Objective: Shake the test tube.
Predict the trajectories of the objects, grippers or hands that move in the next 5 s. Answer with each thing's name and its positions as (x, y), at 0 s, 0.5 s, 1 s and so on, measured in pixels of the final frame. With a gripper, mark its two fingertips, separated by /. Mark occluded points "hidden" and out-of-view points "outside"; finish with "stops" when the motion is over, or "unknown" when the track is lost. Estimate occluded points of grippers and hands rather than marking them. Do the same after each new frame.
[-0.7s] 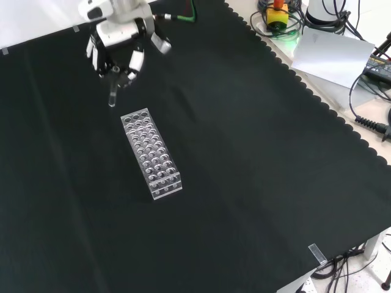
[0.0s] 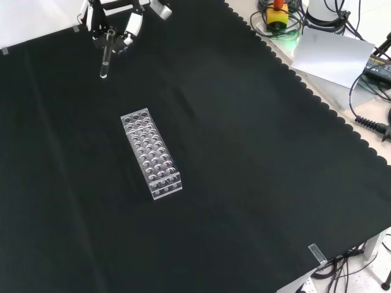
clear test tube: (107, 54) (134, 78) (143, 82) (128, 54) (115, 23) (116, 21) (130, 55) (144, 89) (128, 59) (118, 32) (121, 41)
robot gripper: (104, 43)/(115, 45) (130, 65)/(142, 67) (140, 68)/(153, 71) (126, 41)/(137, 44) (112, 13)/(123, 14) (114, 13)/(125, 13) (127, 45)/(139, 46) (141, 76)/(153, 79) (125, 48)/(136, 51) (114, 23)/(125, 26) (116, 31)/(127, 34)

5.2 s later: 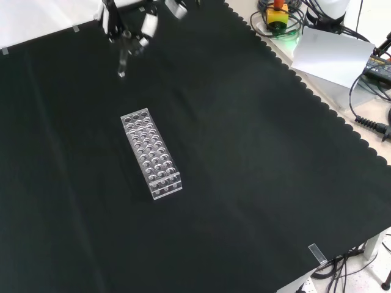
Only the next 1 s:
clear test tube: (124, 54) (149, 90) (138, 75)
robot gripper: (120, 43)/(131, 45) (145, 78)/(157, 80) (134, 63)/(145, 65)

